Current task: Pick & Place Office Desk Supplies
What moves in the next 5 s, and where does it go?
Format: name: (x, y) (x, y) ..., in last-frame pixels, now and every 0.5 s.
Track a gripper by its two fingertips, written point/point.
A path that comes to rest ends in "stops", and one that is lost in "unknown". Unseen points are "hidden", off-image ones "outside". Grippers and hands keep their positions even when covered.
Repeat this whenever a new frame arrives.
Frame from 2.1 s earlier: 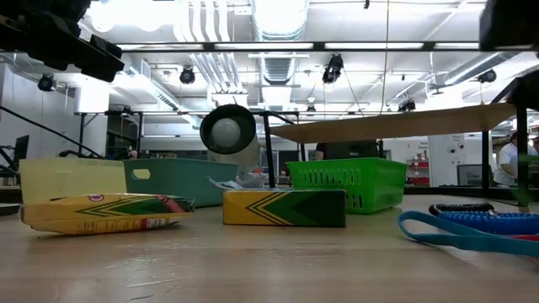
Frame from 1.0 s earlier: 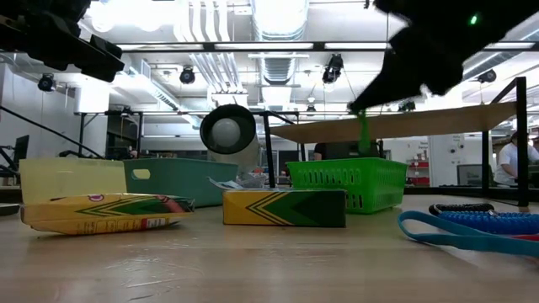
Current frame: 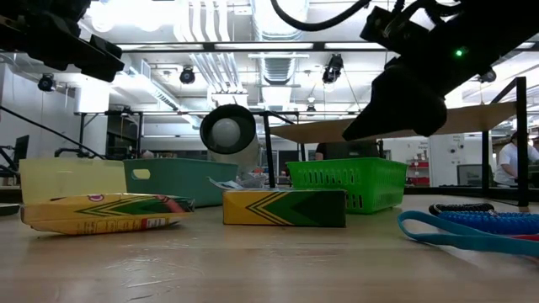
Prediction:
teal rubber band: (474, 236) (474, 236) (474, 236) (474, 236) (474, 236) (474, 236) (474, 236) (468, 226) (470, 130) (377, 103) (364, 132)
robot's right gripper: (344, 135)/(348, 131) (360, 68)/(360, 74) (402, 80)/(396, 90) (421, 196)/(412, 200) (416, 205)/(405, 209) (418, 223)/(409, 224) (418, 233)/(412, 233) (416, 232)/(416, 232) (401, 133)/(401, 133) (348, 77)/(348, 77) (345, 139)/(345, 139)

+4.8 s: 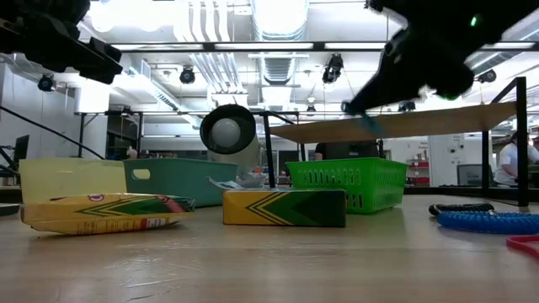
teal rubber band: (364, 120) (364, 150) (363, 150) (361, 151) (362, 158) (363, 164) stops
robot's right gripper: (347, 114)/(347, 114) (344, 147)/(344, 147) (344, 147)/(344, 147) (341, 148)/(343, 144) (337, 145)/(343, 138) (336, 111)/(341, 110) (397, 64)/(391, 87) outside outside outside outside

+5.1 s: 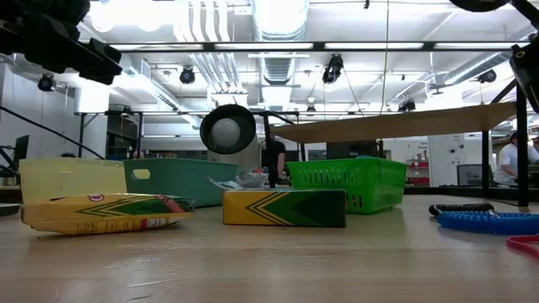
orange elastic band: hidden hidden hidden hidden hidden hidden (401, 74) (387, 95) (368, 138) (358, 166) hidden
robot's right gripper: outside outside outside outside outside outside (410, 76)/(410, 76) (378, 68)/(378, 68) (359, 126)/(359, 126) (355, 162)/(355, 162) (350, 157)/(354, 158)

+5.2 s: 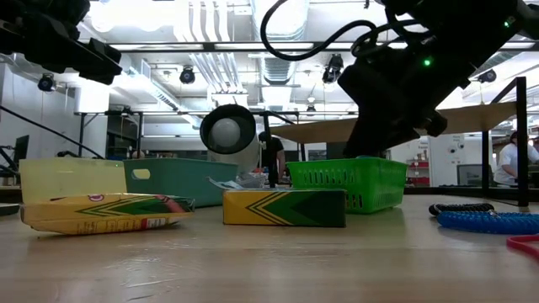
robot's right gripper: (345, 155)/(354, 156) (338, 114)/(346, 119) (404, 34)/(400, 54) (460, 63)/(469, 90) outside outside outside outside outside outside outside

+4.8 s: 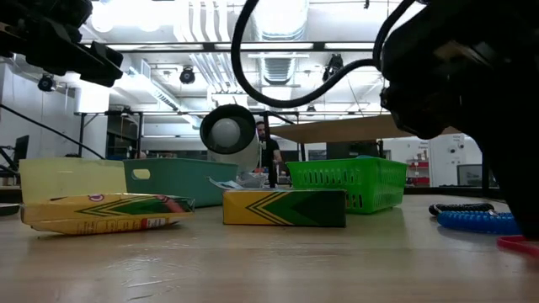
red rubber band: (523, 246) (527, 247) hidden hidden hidden (512, 198) (386, 109) (357, 146) (346, 132) (345, 122) (354, 154)
blue spiral wristband: (492, 222) (492, 222) (492, 222) (492, 222) (492, 222) (479, 221) stops
robot's right gripper: outside outside outside outside outside (488, 148)/(488, 148) (379, 34)/(379, 34) (359, 98)/(359, 98) (354, 99)/(354, 99) (344, 56)/(344, 56) (360, 130)/(360, 130)

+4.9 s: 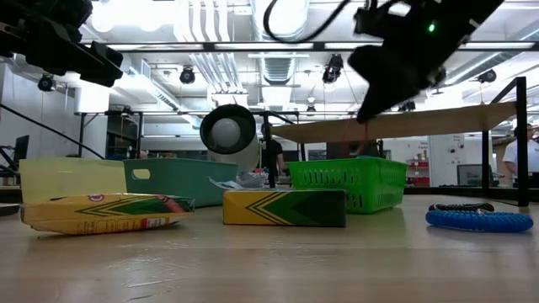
red rubber band: (355, 151) (349, 168) (347, 170) hidden hidden hidden hidden hidden hidden hidden hidden
robot's right gripper: (359, 122)/(359, 122) (356, 155)/(356, 155) (347, 157)/(352, 159) (345, 159)/(357, 163) (346, 127)/(356, 134) (356, 61)/(361, 72) (366, 30)/(371, 43) (396, 27)/(391, 41) outside/(417, 2) stops

